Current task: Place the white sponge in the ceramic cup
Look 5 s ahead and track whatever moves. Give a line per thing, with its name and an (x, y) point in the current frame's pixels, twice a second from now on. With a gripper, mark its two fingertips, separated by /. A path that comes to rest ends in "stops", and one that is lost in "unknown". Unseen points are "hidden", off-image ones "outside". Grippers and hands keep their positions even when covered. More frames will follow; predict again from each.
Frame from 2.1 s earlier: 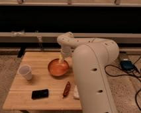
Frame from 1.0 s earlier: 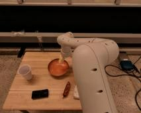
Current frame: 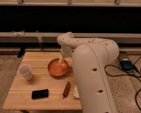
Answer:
white sponge: (78, 91) (78, 91) (78, 91) (78, 91) (78, 91) (78, 91) (78, 92) (79, 92) (79, 90) (76, 81) (66, 72)
robot's right gripper: (60, 64)/(72, 59) (60, 64)/(72, 59) (61, 65)/(73, 59) (63, 72)/(76, 67) (66, 82)/(81, 79) (69, 88)/(84, 87) (72, 89)/(87, 89) (73, 90)/(85, 90) (77, 89)/(80, 88) (77, 79)/(78, 79) (65, 70)/(66, 70)

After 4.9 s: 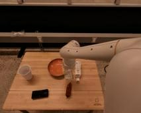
white sponge: (69, 73) (56, 66) (44, 62) (39, 61) (39, 60) (39, 60) (34, 60) (27, 62) (23, 64) (21, 66) (20, 67)
robot's right gripper: (68, 72)/(69, 72) (55, 65)/(55, 64) (42, 61)/(43, 60) (36, 60)/(36, 60) (35, 60)/(36, 59) (36, 60)/(37, 60) (31, 60)/(31, 60) (24, 63)/(24, 62) (20, 65)/(20, 64) (17, 67)/(17, 65) (16, 72)/(16, 64)

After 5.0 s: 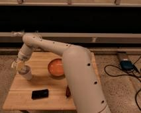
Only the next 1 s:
white sponge: (20, 67) (19, 68) (24, 71)
robot's right gripper: (16, 72)/(16, 64) (16, 75)/(15, 62) (16, 75)/(16, 63)

